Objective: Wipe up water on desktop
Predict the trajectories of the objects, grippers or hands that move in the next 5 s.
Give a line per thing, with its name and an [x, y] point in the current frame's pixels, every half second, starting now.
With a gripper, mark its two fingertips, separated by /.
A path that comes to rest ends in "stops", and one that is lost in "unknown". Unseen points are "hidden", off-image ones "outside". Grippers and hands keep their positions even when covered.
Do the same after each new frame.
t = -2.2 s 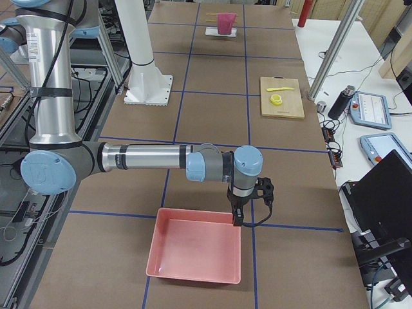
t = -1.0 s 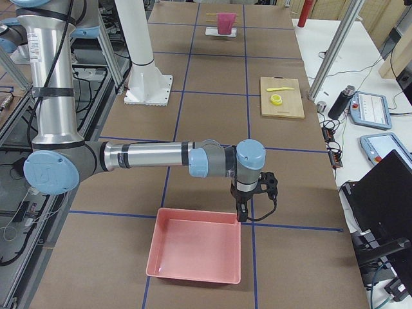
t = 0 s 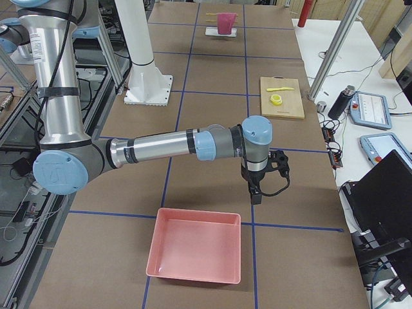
pink cloth: [225, 23] [225, 23] [225, 23] [225, 23] [225, 23] [225, 23] [225, 23] [225, 23] [226, 23] [230, 22] [235, 22]
robot's left gripper: outside outside outside/[233, 2] [233, 4]/[233, 7] [232, 12]/[233, 15] [231, 17]/[231, 19] [231, 19]/[231, 20] [231, 19]/[231, 20] [232, 19]/[232, 19] [233, 17]/[233, 17] [242, 14]/[242, 14]
robot's right gripper: [249, 181]/[254, 203] [248, 179]/[253, 200] [247, 180]/[252, 201] [245, 185]/[250, 206] [244, 187]/[249, 209] [245, 187]/[249, 209] [245, 187]/[250, 208] [245, 187]/[250, 209] [245, 187]/[250, 208] [246, 183]/[252, 205] [249, 169]/[257, 189]

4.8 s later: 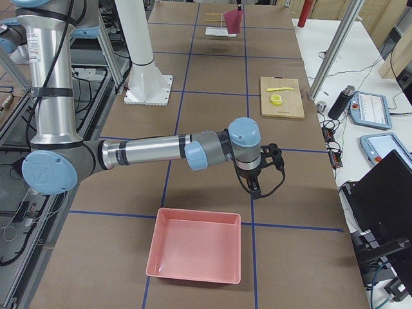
pink cloth: [233, 21] [238, 24] [244, 26] [248, 30] [251, 37] [254, 43] [252, 46] [251, 48] [247, 50] [244, 52] [242, 53]
robot's left gripper: [238, 16]/[238, 16] [247, 13]/[247, 13] [251, 16]/[251, 16] [254, 22]/[254, 22] [258, 30]/[258, 30] [259, 32]/[260, 32] [258, 34]/[258, 34] [256, 39]/[257, 38] [252, 43]/[252, 43] stops
robot's right gripper: [249, 175]/[255, 196] [250, 151]/[257, 170] [253, 118]/[258, 135] [249, 85]/[252, 100] [235, 67]/[239, 81] [229, 59]/[232, 73] [227, 61]/[233, 72] [231, 62]/[237, 72] [233, 59]/[238, 69] [234, 60]/[239, 68] [237, 63]/[237, 63]

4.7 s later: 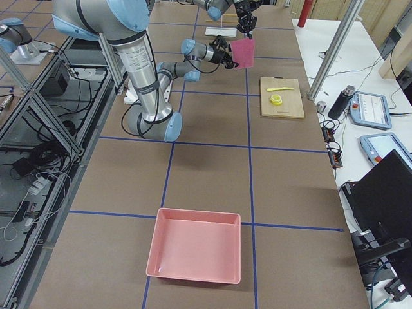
pink cloth: [243, 53] [242, 53] [242, 53] [239, 61] [235, 69] [238, 76] [241, 83] [245, 90] [231, 94] [219, 101] [211, 109]
robot's left gripper: [249, 43]/[249, 43] [249, 43]/[249, 43] [248, 43]/[249, 43] [244, 42]/[251, 38] [245, 31]/[254, 28] [251, 22]/[256, 22] [256, 7]/[255, 13] outside outside outside outside
robot's right gripper: [235, 61]/[238, 66] [236, 62]/[237, 63] [236, 62]/[236, 62] [235, 63]/[236, 63] [236, 64]/[236, 64] [240, 67]/[240, 67] [244, 70]/[245, 70] [248, 82]/[248, 82] [235, 85]/[235, 85] [217, 94]/[217, 94] [198, 110]/[198, 110]

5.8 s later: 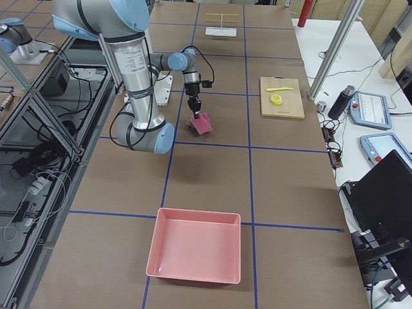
pink cloth: [200, 123] [200, 116] [199, 109] [199, 118] [200, 125] [200, 122] [200, 120] [200, 118] [202, 123] [222, 114] [240, 109]
robot's right gripper: [196, 119]/[197, 119] [196, 110]/[196, 110] [195, 105]/[195, 105] [195, 119]/[195, 119] [196, 127]/[196, 127] [201, 113]/[202, 113] [200, 102]/[200, 102] [196, 117]/[197, 117] [200, 119]/[200, 119] [217, 102]/[217, 102] [239, 102]/[240, 102]

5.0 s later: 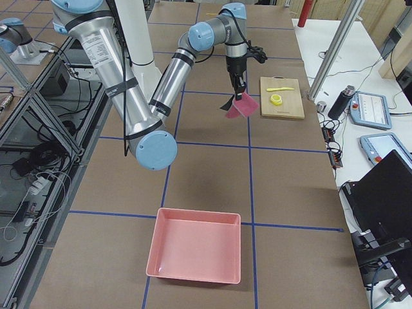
pink cloth: [240, 106] [242, 141] [233, 177] [223, 212] [214, 243] [214, 247] [215, 251] [215, 255] stops
robot's right gripper: [238, 100]/[238, 101] [240, 133]/[241, 134] [218, 171]/[218, 172] [204, 216]/[204, 217] [207, 239]/[207, 240] [214, 230]/[215, 241] [229, 206]/[234, 229] [226, 207]/[230, 230] [217, 215]/[218, 239] stops

